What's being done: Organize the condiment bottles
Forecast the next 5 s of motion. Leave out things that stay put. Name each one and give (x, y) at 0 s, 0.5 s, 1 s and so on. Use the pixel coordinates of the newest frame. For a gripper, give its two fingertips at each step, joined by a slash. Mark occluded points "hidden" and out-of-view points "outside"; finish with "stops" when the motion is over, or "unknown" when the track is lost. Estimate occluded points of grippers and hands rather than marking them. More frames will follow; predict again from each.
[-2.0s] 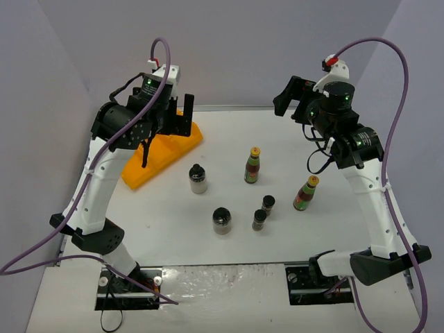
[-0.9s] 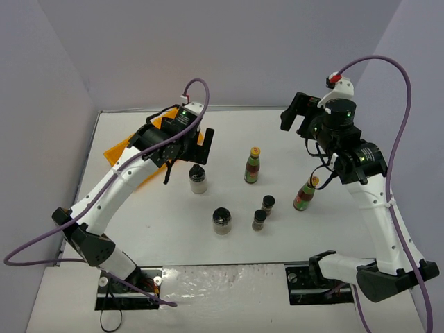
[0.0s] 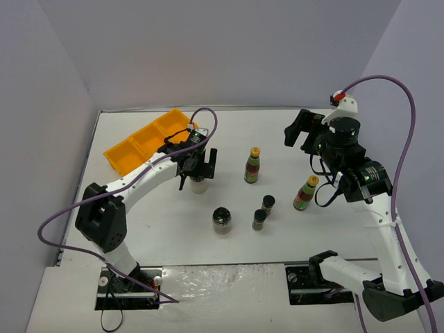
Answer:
black-capped jar of white powder: (198, 179) (198, 179) (201, 178) (193, 152) (185, 127) hidden (172, 117) (173, 119) stops
robot's left gripper: (188, 172)/(211, 175) (192, 177)/(212, 179) (197, 177)/(210, 178) (195, 148)/(209, 150) (180, 122)/(193, 122) (178, 116)/(191, 115) (169, 115)/(181, 114) (170, 122)/(182, 121) (165, 124)/(185, 122) (170, 121)/(192, 121) (202, 181)/(226, 189)
robot's right gripper: (287, 129)/(314, 135) (287, 132)/(314, 137) (286, 135)/(313, 140) (286, 136)/(314, 141) (286, 137)/(314, 141) (285, 144)/(312, 147) (284, 149)/(311, 152) (282, 151)/(309, 154) (282, 150)/(308, 153) (285, 151)/(312, 154) (288, 158)/(315, 162)

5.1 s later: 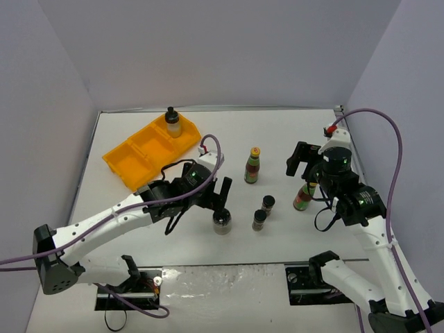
black-capped jar of brown seasoning: (222, 221) (222, 221) (222, 221) (222, 221) hidden hidden (207, 148) (192, 124) (186, 122) (184, 123) (182, 127)
robot's left gripper: (203, 189)/(227, 198) (211, 207)/(234, 219) (212, 210)/(235, 222) (214, 209)/(237, 221) (216, 213)/(235, 223) (216, 205)/(230, 212) (192, 122)/(208, 123) (190, 124)/(204, 125) (180, 119)/(194, 119) (180, 122)/(193, 122) (177, 126)/(190, 127)

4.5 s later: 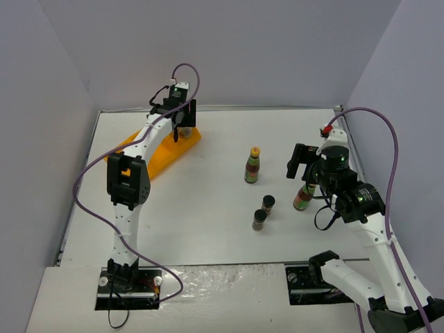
black-capped jar of brown seasoning: (184, 123) (182, 128) (181, 131) (180, 131) hidden hidden (180, 131) stops
robot's left gripper: (180, 122)/(193, 122) (177, 127)/(190, 127) (175, 130)/(193, 130) (174, 128)/(195, 129) (203, 149)/(227, 156) (235, 197)/(257, 212) (246, 208)/(267, 222) (255, 206)/(276, 219) (255, 208)/(275, 221) (257, 210)/(271, 219) (256, 215)/(263, 220)

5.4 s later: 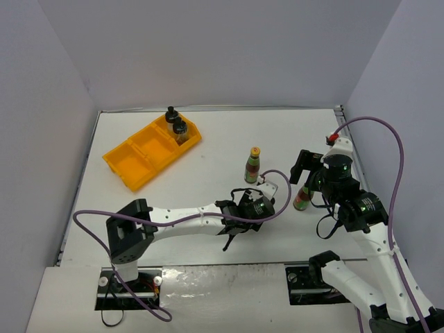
small dark spice shaker: hidden hidden (167, 119) (152, 122) (149, 132) (147, 138) (147, 139) (147, 139) hidden (147, 139) (147, 139)
robot's left gripper: (251, 213)/(258, 217) (215, 162)/(224, 163) (166, 117)/(175, 117) (151, 120)/(158, 118) (147, 128)/(154, 127) (146, 138)/(154, 136) (144, 140)/(157, 136) (142, 141)/(158, 136) (145, 133)/(165, 129) (232, 184)/(252, 195) (260, 195)/(279, 208)
robot's right gripper: (293, 169)/(320, 174) (293, 169)/(320, 174) (291, 163)/(318, 166) (288, 163)/(315, 166) (288, 161)/(315, 164) (288, 160)/(316, 163) (288, 160)/(316, 163) (289, 160)/(317, 163) (290, 160)/(318, 163) (292, 160)/(320, 164) (297, 163)/(325, 168)

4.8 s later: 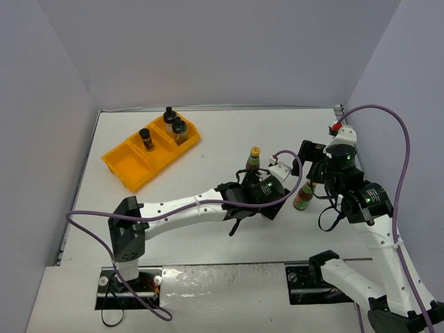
small red-labelled spice shaker: hidden (267, 205) (267, 205) (267, 205) (266, 205) (264, 204) hidden (158, 131) (154, 138) (152, 146) (154, 149)
robot's left gripper: (254, 192)/(274, 205) (267, 197)/(286, 209) (261, 192)/(279, 202) (259, 196)/(275, 205) (265, 200)/(272, 203) (251, 202)/(258, 206) (202, 144)/(211, 145) (157, 127)/(165, 125) (152, 133)/(159, 131) (150, 144)/(157, 143) (152, 148)/(160, 147)
robot's right gripper: (295, 162)/(323, 167) (300, 164)/(328, 170) (302, 165)/(331, 170) (302, 165)/(331, 170) (303, 164)/(332, 170) (304, 164)/(333, 170) (303, 162)/(333, 167) (301, 158)/(330, 163) stops

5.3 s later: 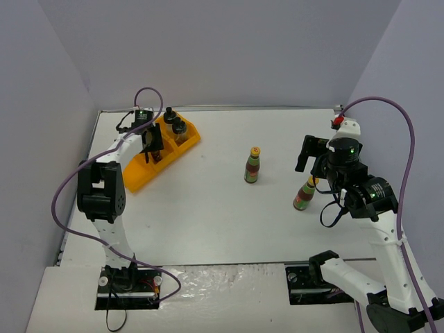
robot's left gripper: (155, 149)/(162, 148) (153, 150)/(166, 147) (152, 149)/(166, 147) (152, 139)/(172, 138) (231, 143)/(253, 150) (245, 145)/(266, 152) (247, 151)/(267, 159) (246, 159)/(265, 166) (243, 166)/(261, 173) (246, 162)/(264, 169) (249, 158)/(267, 166)
robot's right gripper: (300, 157)/(329, 162) (300, 158)/(330, 162) (300, 158)/(329, 162) (300, 158)/(330, 163) (306, 156)/(336, 162) (309, 157)/(340, 163) (310, 157)/(341, 163) (310, 159)/(341, 165) stops

